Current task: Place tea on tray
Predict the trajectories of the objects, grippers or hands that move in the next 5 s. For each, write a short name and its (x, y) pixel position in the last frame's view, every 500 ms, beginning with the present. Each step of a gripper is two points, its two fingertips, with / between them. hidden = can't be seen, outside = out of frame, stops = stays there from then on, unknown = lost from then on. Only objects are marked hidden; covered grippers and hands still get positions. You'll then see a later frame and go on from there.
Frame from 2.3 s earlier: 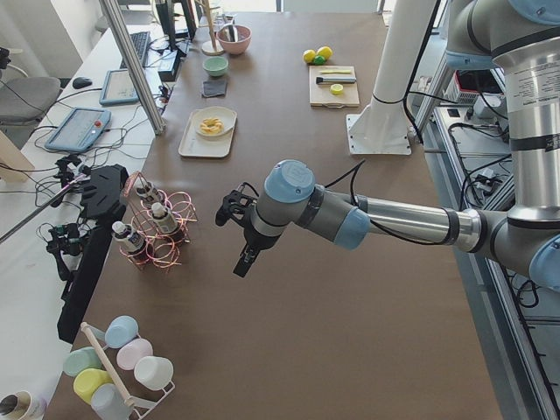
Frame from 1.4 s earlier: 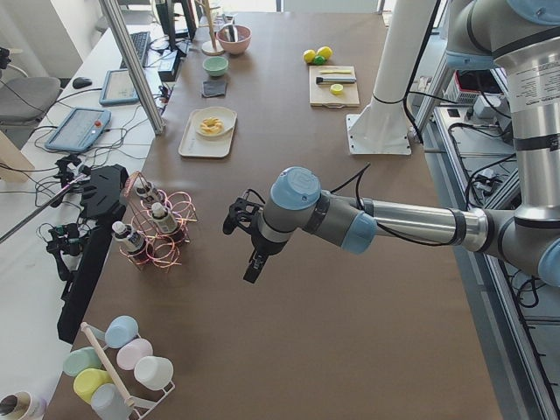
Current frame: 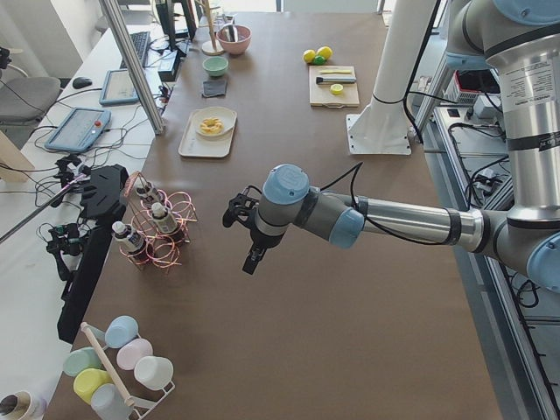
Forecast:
robot's left gripper: (250, 270)/(264, 244) (247, 265)/(259, 237) (249, 255)/(260, 227) (230, 247)/(243, 219) (180, 230)/(193, 204) (168, 221)/(180, 198) (159, 216)/(171, 196) (151, 219)/(162, 200) (153, 217)/(159, 205) (154, 216)/(159, 208) (147, 204)/(152, 196)

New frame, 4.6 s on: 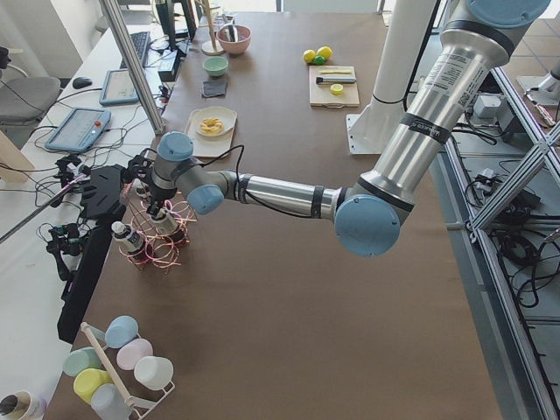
tea bottle with white cap: (169, 226) (165, 210) (165, 194) (198, 168) (232, 143) (267, 118) (275, 116) (280, 117) (285, 118) stops
robot's left gripper: (154, 215)/(158, 208) (145, 199)/(150, 191) (156, 171)/(161, 162) (194, 144)/(197, 136) (234, 116)/(236, 110) (266, 97)/(267, 92) (276, 99)/(278, 94) (280, 100)/(282, 95) (283, 101)/(285, 97) (283, 102)/(286, 96) (278, 102)/(283, 92)

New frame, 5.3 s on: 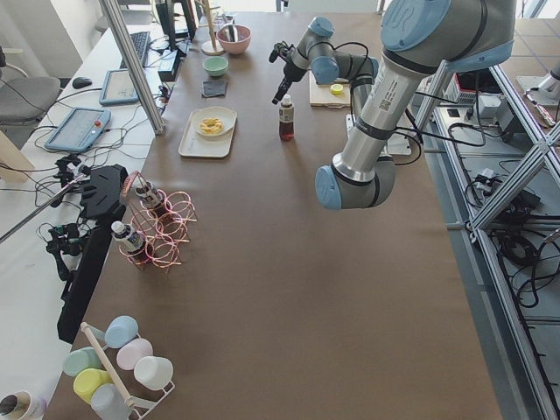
tea bottle with white cap: (286, 120) (286, 120) (286, 120) (286, 120) (286, 120) (286, 120) (284, 119) (270, 120) (243, 123) (217, 126) (204, 128)
robot's left gripper: (272, 106)/(278, 95) (265, 115)/(272, 104) (255, 124)/(264, 113) (248, 134)/(258, 121) (241, 155)/(253, 141) (241, 170)/(253, 154) (240, 172)/(252, 155) (239, 173)/(252, 157) (235, 181)/(247, 164) (230, 187)/(243, 170) (229, 187)/(242, 170)
robot's right gripper: (282, 9)/(280, 5) (278, 31)/(277, 27) (282, 60)/(282, 55) (296, 79)/(296, 70) (291, 97)/(291, 87) (283, 105)/(283, 96) (281, 104)/(282, 100) (266, 97)/(267, 92) (221, 100)/(223, 95) (195, 110)/(198, 106) (193, 113)/(197, 107)

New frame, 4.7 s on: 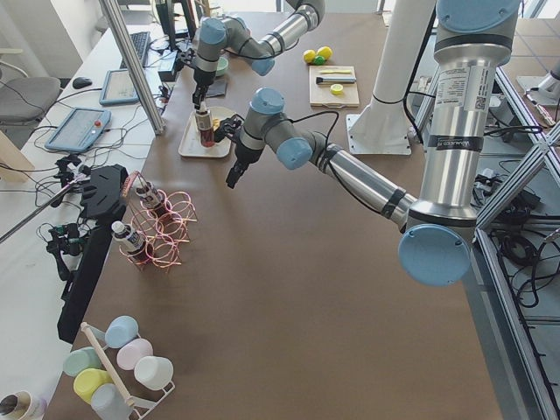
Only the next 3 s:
robot's left gripper: (229, 187)/(242, 170) (230, 187)/(242, 170) (231, 189)/(243, 169) (239, 199)/(249, 176) (242, 209)/(251, 185) (247, 236)/(259, 211) (259, 282)/(270, 251)
robot's right gripper: (194, 112)/(197, 107) (192, 113)/(197, 105) (196, 90)/(202, 79) (227, 56)/(229, 47) (250, 22)/(247, 14) outside outside

